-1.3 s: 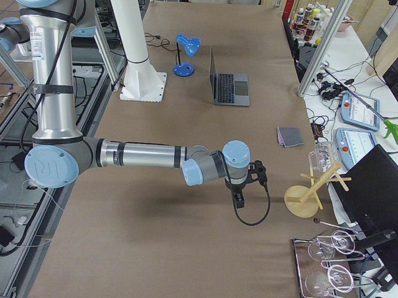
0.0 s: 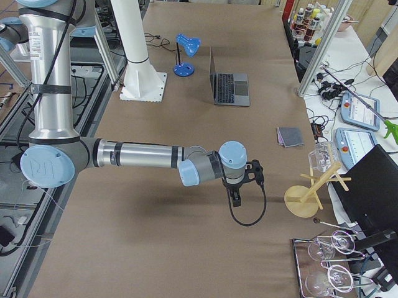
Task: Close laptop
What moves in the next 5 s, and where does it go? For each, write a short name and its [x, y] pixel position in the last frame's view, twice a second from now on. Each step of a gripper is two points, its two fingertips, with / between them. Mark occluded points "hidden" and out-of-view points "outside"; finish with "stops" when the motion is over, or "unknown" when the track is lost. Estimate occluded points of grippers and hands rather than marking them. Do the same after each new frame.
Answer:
robot's left gripper: outside outside [211, 12]/[211, 13] [206, 31]/[206, 32] [204, 43]/[204, 43] [206, 48]/[206, 48] [204, 49]/[204, 49] [205, 49]/[205, 49] [209, 50]/[209, 50] [217, 53]/[217, 53] [231, 56]/[231, 56]
robot's right gripper: [230, 181]/[235, 201] [229, 150]/[233, 170] [216, 114]/[216, 126] [206, 86]/[206, 97] [199, 78]/[198, 86] [197, 80]/[197, 80] [197, 79]/[197, 79] [202, 77]/[202, 77] [209, 76]/[209, 76] [220, 78]/[220, 78] [231, 84]/[231, 84]

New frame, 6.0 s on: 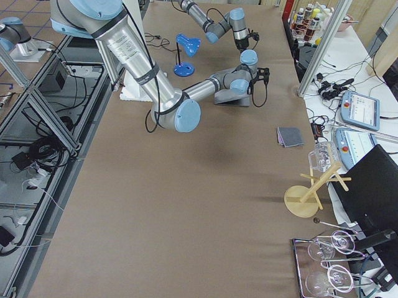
robot's left gripper: [246, 68]/[246, 68] [247, 72]/[248, 73] [248, 70]/[248, 70] [245, 44]/[246, 46] [241, 13]/[240, 17] [231, 0]/[229, 5] outside/[225, 2] stops
robot's right gripper: [250, 91]/[250, 91] [252, 95]/[252, 95] [254, 94]/[254, 94] [265, 107]/[265, 111] [274, 144]/[278, 160] [269, 177]/[274, 197] [258, 194]/[263, 216] [250, 200]/[255, 223] [251, 200]/[256, 223] [249, 202]/[254, 224] [244, 201]/[247, 224]

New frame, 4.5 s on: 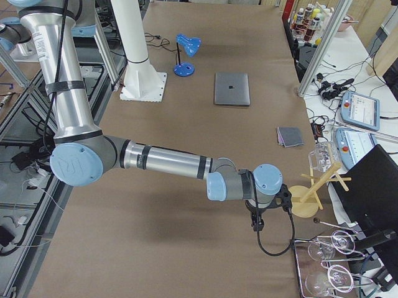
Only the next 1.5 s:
robot's right gripper: [250, 201]/[254, 224] [244, 201]/[247, 224] [238, 200]/[241, 222] [237, 200]/[240, 223]

